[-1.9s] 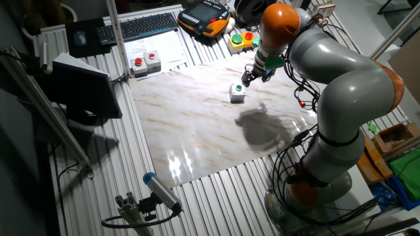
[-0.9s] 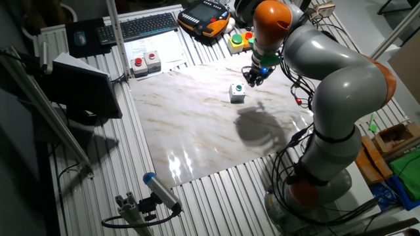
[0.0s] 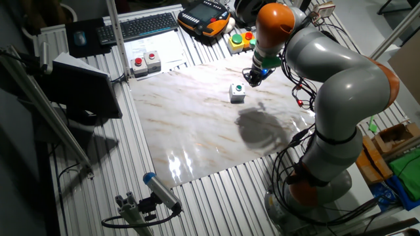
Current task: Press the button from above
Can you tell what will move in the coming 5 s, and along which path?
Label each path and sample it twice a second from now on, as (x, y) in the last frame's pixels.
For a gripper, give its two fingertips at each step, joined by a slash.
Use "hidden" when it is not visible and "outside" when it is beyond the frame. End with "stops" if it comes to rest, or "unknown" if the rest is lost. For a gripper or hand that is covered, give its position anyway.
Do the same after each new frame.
robot gripper: (253, 87)/(255, 86) (253, 87)/(255, 86) (253, 87)/(255, 86) (252, 87)/(254, 86) (245, 87)/(247, 86) (241, 88)/(243, 88) stops

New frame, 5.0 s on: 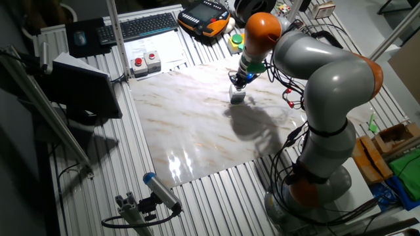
robot gripper: (238, 88)/(240, 87) (237, 89)/(239, 88) (236, 90)/(238, 89) (230, 89)/(241, 88) (227, 90)/(240, 89) stops

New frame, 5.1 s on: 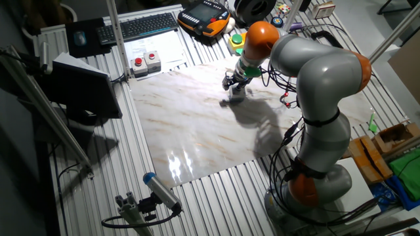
robot gripper: (226, 90)/(240, 90) (226, 90)/(240, 90) (226, 90)/(240, 90) (226, 90)/(240, 90) (226, 90)/(240, 89) (228, 87)/(242, 87) (231, 85)/(244, 83) (236, 84)/(244, 82) (241, 84)/(243, 83) stops

